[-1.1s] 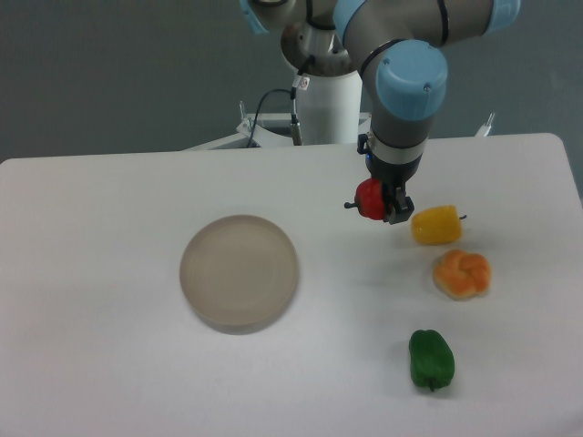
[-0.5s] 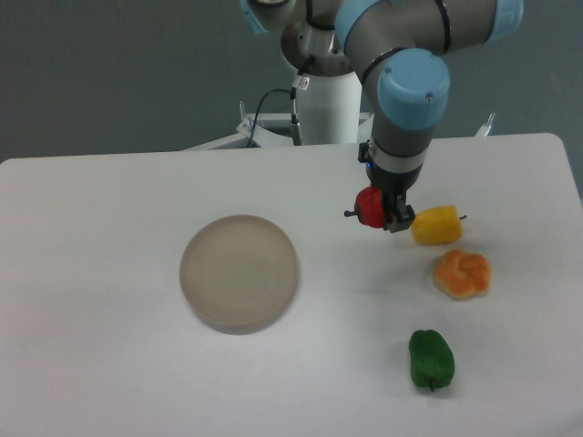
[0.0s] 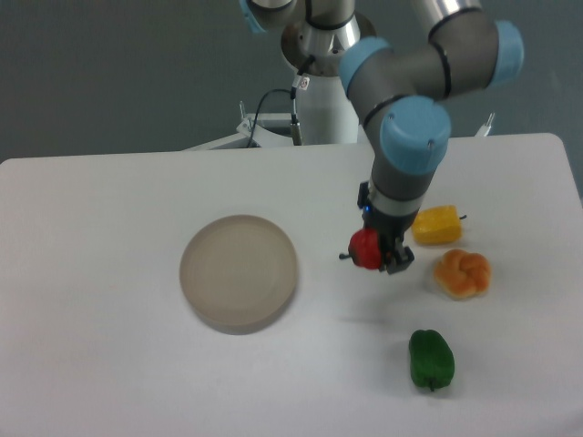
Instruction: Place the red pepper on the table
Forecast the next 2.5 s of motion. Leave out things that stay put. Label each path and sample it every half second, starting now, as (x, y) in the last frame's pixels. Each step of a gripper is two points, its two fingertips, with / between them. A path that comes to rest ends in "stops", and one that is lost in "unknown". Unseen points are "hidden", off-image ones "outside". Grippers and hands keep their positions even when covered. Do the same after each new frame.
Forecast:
red pepper: (367, 249) (362, 269) (356, 277) (354, 280) (353, 271) (353, 271)
gripper: (380, 260)/(371, 241) (373, 279)/(365, 260) (370, 291)/(360, 265) (372, 298)/(357, 255) (389, 269)/(370, 225) (425, 230)/(408, 183)

